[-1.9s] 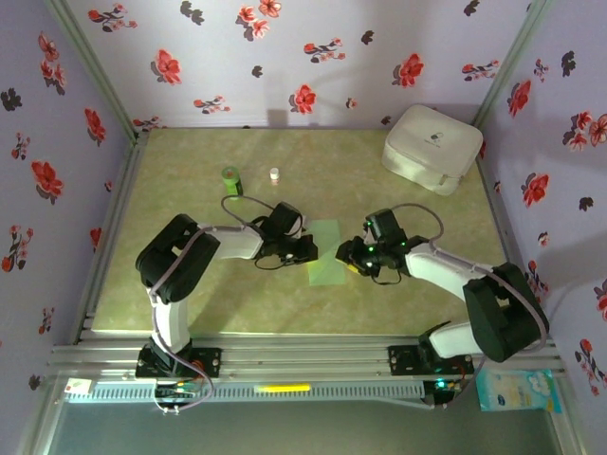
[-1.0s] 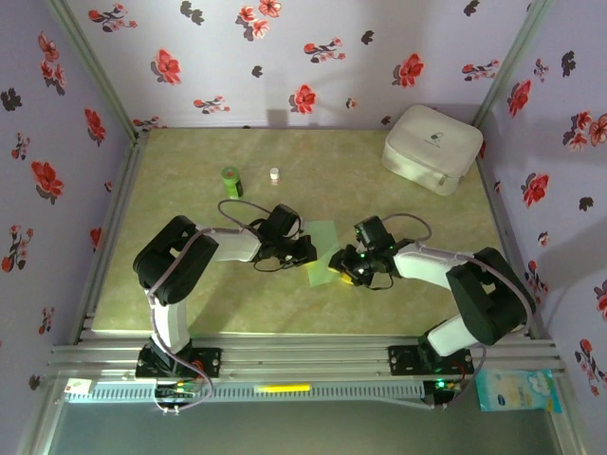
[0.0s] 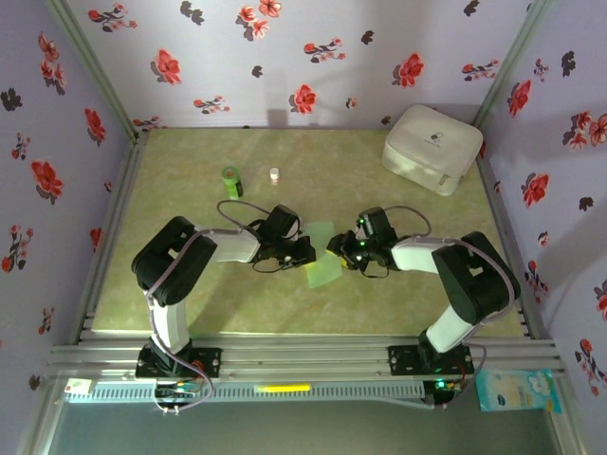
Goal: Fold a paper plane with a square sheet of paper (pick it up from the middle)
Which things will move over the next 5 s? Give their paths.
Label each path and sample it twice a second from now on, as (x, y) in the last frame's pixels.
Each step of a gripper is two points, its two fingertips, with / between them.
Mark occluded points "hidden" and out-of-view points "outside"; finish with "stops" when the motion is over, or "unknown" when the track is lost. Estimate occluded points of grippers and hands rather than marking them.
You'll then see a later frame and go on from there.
green paper sheet: (321, 254) (320, 254) (337, 250) (355, 246) (354, 240) (324, 251) (316, 254) stops
robot's left gripper: (315, 260)/(316, 260) (314, 260)/(315, 260) (307, 244)/(312, 243) (264, 234)/(277, 232) (237, 234)/(265, 228) (219, 240)/(244, 229) (253, 240)/(271, 233) (285, 248)/(295, 244) (291, 251)/(300, 247) (295, 253)/(302, 249) (299, 254)/(304, 251)
robot's right gripper: (328, 249)/(336, 257) (331, 249)/(332, 250) (336, 238)/(336, 238) (360, 223)/(360, 223) (361, 228)/(361, 228) (310, 247)/(313, 246) (319, 230)/(327, 232) (328, 244)/(329, 245) (327, 254)/(328, 255) stops

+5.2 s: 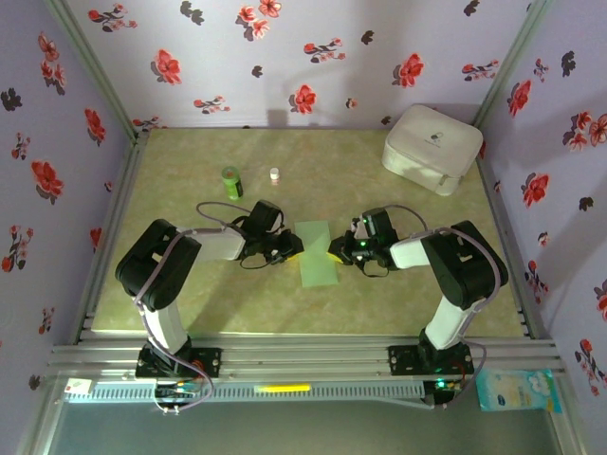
robot's left gripper: (300, 253)/(303, 251) (301, 252)/(301, 252) (302, 248)/(302, 248) (302, 248)/(302, 248) (302, 246)/(302, 246) (302, 245)/(302, 245) (302, 245)/(302, 245) (290, 250)/(300, 244) (275, 245)/(288, 239) (299, 223)/(302, 222) (306, 238)/(308, 237)
robot's right gripper: (327, 252)/(329, 253) (326, 249)/(329, 252) (330, 240)/(338, 243) (302, 278)/(312, 266) (305, 285)/(314, 271) (307, 277)/(314, 268) (310, 272)/(311, 272) (311, 267)/(311, 267) (307, 273)/(307, 273) stops

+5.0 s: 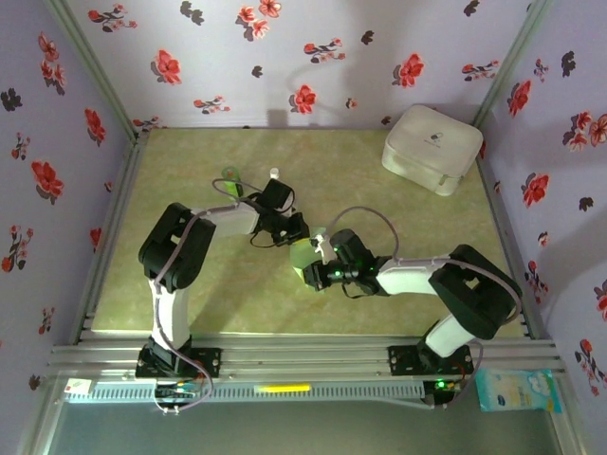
robot's left gripper: (306, 237)/(308, 237) (304, 241)/(306, 240) (304, 241)/(306, 241) (304, 242)/(305, 241) (304, 242)/(305, 241) (304, 242)/(305, 241) (304, 242)/(306, 241) (303, 241)/(306, 239) (300, 240)/(300, 240) (306, 252)/(306, 252) (306, 258)/(306, 258)
robot's right gripper: (303, 274)/(303, 274) (305, 270)/(305, 270) (313, 264)/(313, 264) stops

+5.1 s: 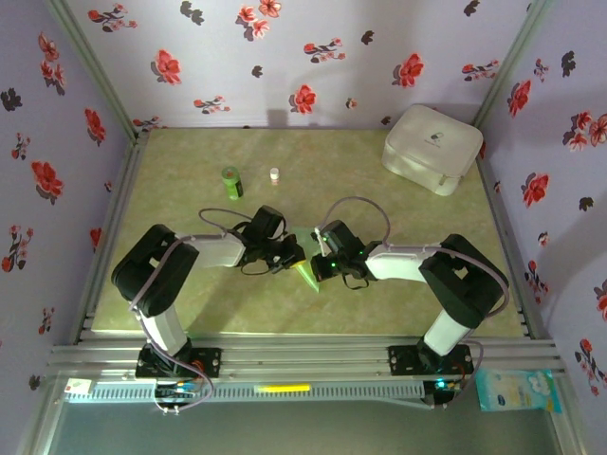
robot's right gripper: (315, 266)/(315, 266) (315, 266)/(315, 266) (320, 249)/(332, 249) (306, 277)/(306, 277) (305, 280)/(306, 280) (308, 284)/(310, 284) (310, 288)/(312, 289) (314, 282)/(314, 282) (305, 276)/(305, 276) stops

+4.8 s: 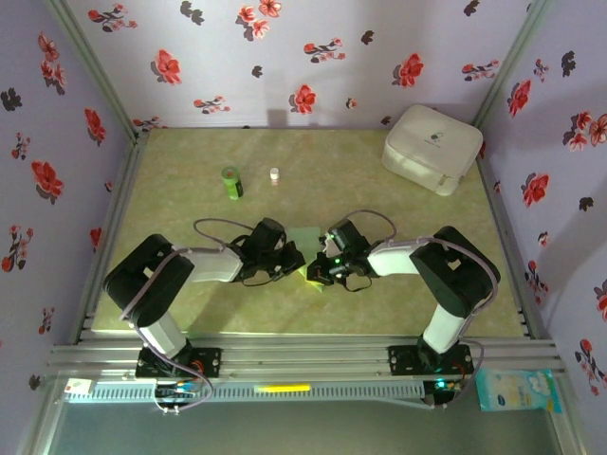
robot's left gripper: (304, 263)/(304, 263) (303, 265)/(303, 265) (289, 255)/(289, 255) (281, 241)/(281, 241) (301, 256)/(301, 256) (299, 259)/(299, 259) (298, 258)/(298, 258) (298, 258)/(298, 258) (298, 258)/(298, 258) (299, 247)/(300, 246) (310, 265)/(311, 264)
robot's right gripper: (307, 279)/(307, 279) (307, 279)/(307, 279) (307, 279)/(307, 279) (307, 279)/(307, 279) (307, 279)/(307, 279) (304, 272)/(304, 272) (303, 276)/(303, 276) (318, 287)/(320, 288) (311, 275)/(313, 276) stops

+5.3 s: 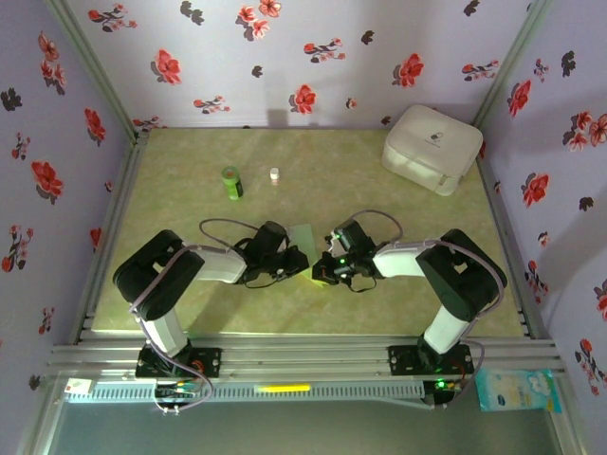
robot's left gripper: (306, 265)/(307, 264) (296, 261)/(298, 259) (280, 257)/(284, 255) (273, 248)/(279, 246) (279, 249)/(285, 246) (280, 248)/(286, 243) (279, 248)/(285, 243) (277, 248)/(284, 241) (278, 250)/(286, 243) (283, 247)/(288, 241) (288, 239)/(288, 239)
robot's right gripper: (313, 277)/(313, 277) (313, 278)/(313, 278) (313, 277)/(313, 277) (325, 255)/(328, 256) (320, 254)/(326, 257) (318, 254)/(321, 255) (318, 255)/(318, 255) (315, 248)/(315, 248) (317, 248)/(317, 248) stops

